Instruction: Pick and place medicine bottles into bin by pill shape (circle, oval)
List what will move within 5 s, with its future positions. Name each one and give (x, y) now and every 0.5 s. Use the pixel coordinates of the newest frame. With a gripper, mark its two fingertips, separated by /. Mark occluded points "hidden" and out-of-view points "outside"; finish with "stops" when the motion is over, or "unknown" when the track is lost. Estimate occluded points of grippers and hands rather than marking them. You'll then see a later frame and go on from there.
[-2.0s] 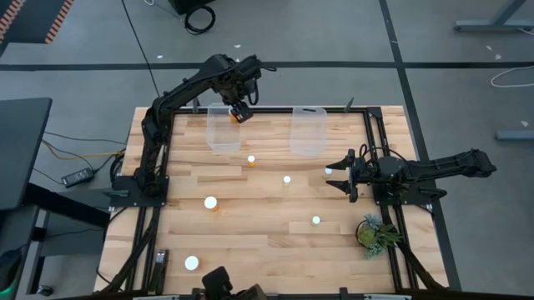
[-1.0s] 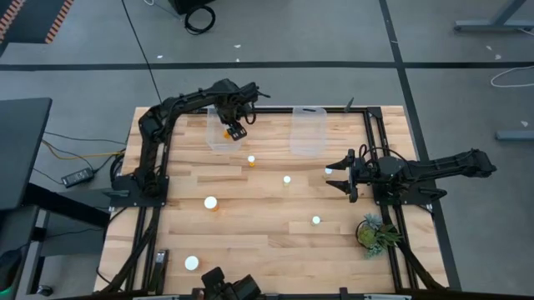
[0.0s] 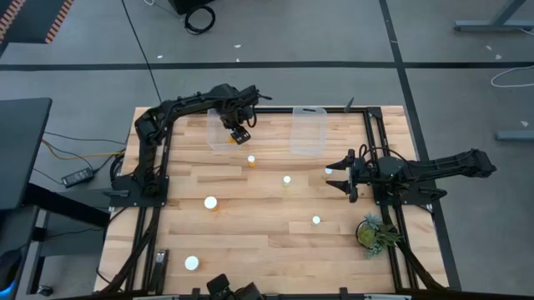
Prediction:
robot's left gripper: (233, 129)/(238, 137) (233, 130)/(239, 139) (232, 130)/(239, 140) (228, 132)/(234, 142) (226, 124)/(233, 135) (230, 133)/(235, 146) (232, 151)/(235, 164) (221, 166)/(225, 177) (215, 180)/(221, 196) (214, 186)/(221, 205) (216, 190)/(222, 210)

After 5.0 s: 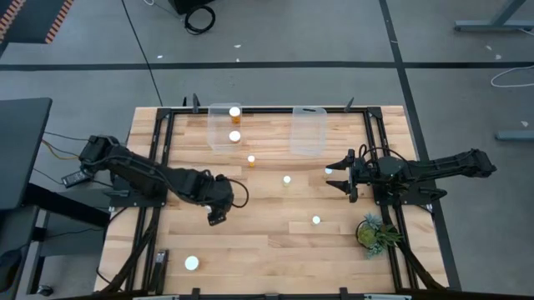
robot's left gripper: (216, 190)/(222, 210) (216, 191)/(223, 210) (211, 195)/(218, 214) (212, 196)/(218, 213) (212, 199)/(216, 210) (212, 199)/(216, 210) (222, 188)/(225, 199) (227, 174)/(230, 185) (229, 161)/(232, 172) (229, 148)/(233, 159) (226, 132)/(230, 142)

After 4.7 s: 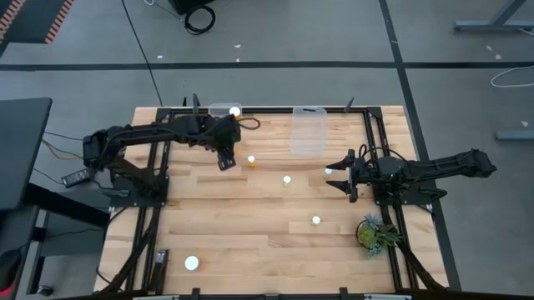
robot's left gripper: (229, 142)/(232, 152) (226, 125)/(231, 135) (222, 110)/(229, 118) (221, 114)/(229, 120) (218, 117)/(227, 122) (218, 118)/(227, 123) (217, 117)/(228, 124) (216, 117)/(229, 124) (217, 112)/(230, 120) (215, 118)/(227, 127) (215, 128)/(227, 138)

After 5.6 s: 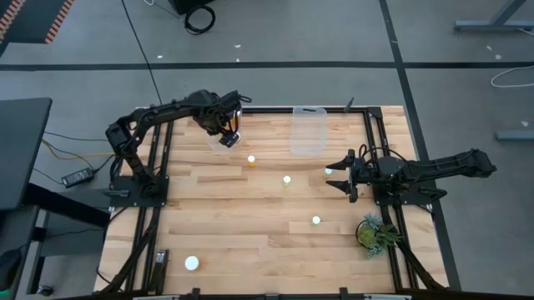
robot's left gripper: (214, 132)/(226, 142) (216, 144)/(226, 155) (225, 162)/(232, 177) (228, 182)/(233, 197) (226, 203)/(230, 219) (217, 219)/(224, 236) (202, 238)/(215, 251) (192, 253)/(207, 262) (186, 261)/(202, 268) stops

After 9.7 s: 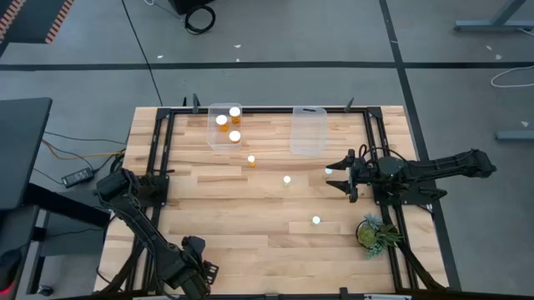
robot's left gripper: (188, 262)/(202, 269) (188, 263)/(201, 268) (189, 262)/(201, 268) (198, 252)/(209, 260) (210, 236)/(219, 245) (222, 218)/(229, 228) (230, 204)/(236, 215) (237, 191)/(242, 202) (245, 178)/(250, 189) (252, 168)/(256, 179) (261, 158)/(264, 169)

